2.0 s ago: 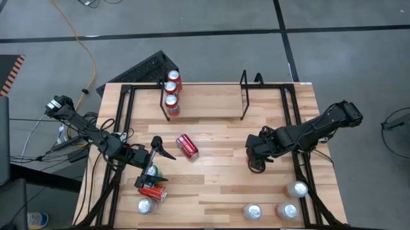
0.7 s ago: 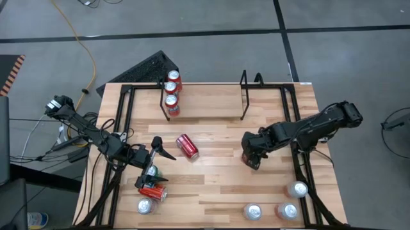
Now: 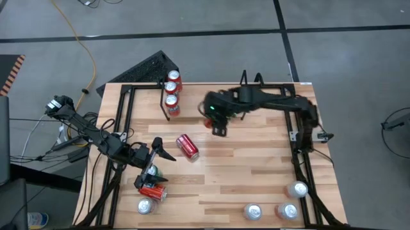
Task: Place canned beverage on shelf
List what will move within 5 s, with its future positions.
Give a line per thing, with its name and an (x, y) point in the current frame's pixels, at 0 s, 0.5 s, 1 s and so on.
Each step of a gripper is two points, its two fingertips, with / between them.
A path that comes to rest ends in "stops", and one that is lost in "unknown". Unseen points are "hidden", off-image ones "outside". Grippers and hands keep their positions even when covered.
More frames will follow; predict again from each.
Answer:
red soda can: (210, 121) (208, 115) (207, 110) (206, 109) (205, 108) (204, 107) (204, 106) (204, 106) (204, 106) stops
robot's left gripper: (176, 161)/(169, 180) (171, 158)/(163, 176) (171, 152)/(166, 169) (171, 152)/(167, 169) (171, 149)/(168, 167) (171, 143)/(170, 160) (177, 115)/(180, 132) (195, 96)/(198, 113) (208, 93)/(210, 108) (205, 87)/(208, 101) (203, 90)/(205, 103)
robot's right gripper: (213, 124)/(214, 112) (207, 114)/(209, 104) (206, 113)/(207, 102) (202, 111)/(203, 99) (204, 108)/(205, 95) (204, 108)/(204, 93) (218, 106)/(222, 89) (240, 127)/(243, 109) (241, 150)/(242, 131) (243, 153)/(243, 135) (242, 154)/(243, 135)

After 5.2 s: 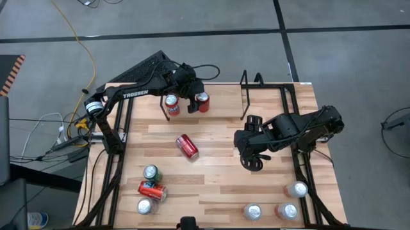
red soda can: (203, 102) (199, 96) (194, 90) (190, 85) (188, 83) stops
robot's left gripper: (203, 92)/(205, 103) (198, 86)/(202, 95) (190, 79)/(195, 88) (186, 78)/(191, 86) (182, 76)/(188, 84) (180, 76)/(186, 84) (182, 79)/(188, 87) (180, 78)/(187, 87) (180, 78)/(188, 88) (179, 73)/(187, 84) (178, 72)/(186, 83)

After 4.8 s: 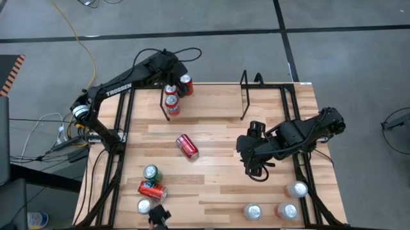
robot's left gripper: (183, 75)/(190, 86) (157, 60)/(166, 66) (154, 74)/(154, 74) (157, 75)/(157, 75) (160, 80)/(160, 80) (162, 78)/(162, 78) (165, 80)/(165, 80) (158, 80)/(158, 80) (149, 78)/(149, 78) (146, 77)/(146, 77) (147, 81)/(147, 81)
robot's right gripper: (241, 160)/(244, 142) (242, 161)/(244, 143) (243, 163)/(245, 145) (243, 164)/(245, 145) (243, 164)/(245, 145) (243, 164)/(245, 145) (243, 164)/(245, 145) (243, 164)/(245, 145) (236, 133)/(246, 118) (250, 98)/(252, 97) (255, 89)/(255, 89)

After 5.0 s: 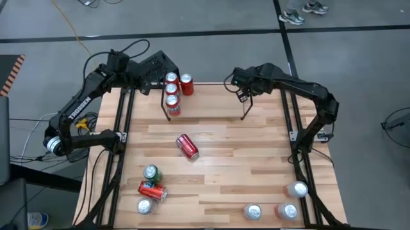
red soda can: (187, 146) (187, 146) (187, 146) (187, 146) (187, 146) (187, 146) hidden (187, 146) (188, 148) (188, 151) (191, 154)
robot's left gripper: (147, 81)/(147, 81) (146, 83)/(146, 83) (147, 83)/(147, 83) (165, 105)/(165, 105) (173, 139)/(172, 140) (185, 146)/(180, 156) (193, 142)/(187, 151) (193, 145)/(186, 153) (190, 149)/(184, 157) (189, 150)/(181, 159) (188, 152)/(181, 160)
robot's right gripper: (255, 89)/(255, 89) (258, 93)/(258, 93) (250, 94)/(250, 94) (256, 91)/(257, 90) (255, 108)/(257, 106) (249, 129)/(251, 126) (248, 135)/(249, 132) (248, 137)/(249, 134) (249, 140)/(250, 137) stops

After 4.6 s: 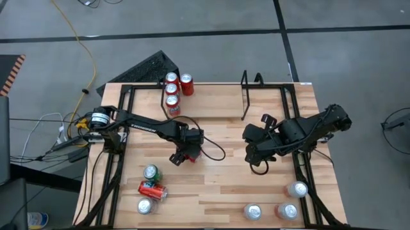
red soda can: (188, 151) (192, 155) (195, 158) (206, 145) (196, 146) (173, 157) (164, 160) stops
robot's left gripper: (188, 150)/(181, 160) (189, 151)/(183, 160) (201, 153)/(197, 163) (214, 143)/(211, 154) (201, 134)/(195, 145) (172, 152)/(158, 164) (170, 151)/(157, 164) (169, 152)/(156, 165) (171, 150)/(158, 163) (175, 151)/(162, 164) (178, 151)/(165, 163)
robot's right gripper: (249, 140)/(250, 137) (249, 140)/(250, 137) (246, 155)/(247, 152) (255, 173)/(256, 169) (244, 160)/(246, 157) (222, 158)/(228, 146) (188, 171)/(190, 152) (181, 177)/(179, 158) (174, 167)/(175, 148) (168, 166)/(168, 147) (168, 168)/(168, 151)

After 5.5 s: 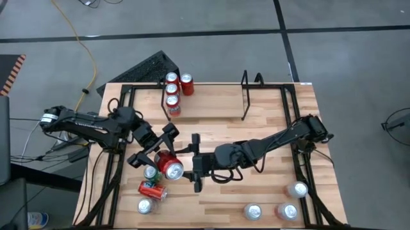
red soda can: (169, 165) (180, 165) (186, 167) (194, 174) (207, 184) hidden hidden (225, 196) (225, 180) hidden hidden
robot's left gripper: (185, 156)/(172, 168) (188, 158)/(176, 169) (192, 154)/(185, 165) (195, 154)/(190, 165) (191, 153)/(187, 164) (188, 154)/(185, 165) (188, 154)/(184, 165) (187, 156)/(183, 167) (186, 157)/(182, 168) (185, 157)/(181, 168) (182, 152)/(177, 163)
robot's right gripper: (170, 173)/(170, 156) (178, 172)/(176, 156) (192, 171)/(191, 157) (192, 171)/(192, 158) (210, 182)/(206, 169) (214, 195)/(208, 183) (222, 197)/(216, 187) (224, 197)/(219, 186) (219, 187)/(215, 173) (202, 177)/(201, 165) (188, 168)/(188, 154)

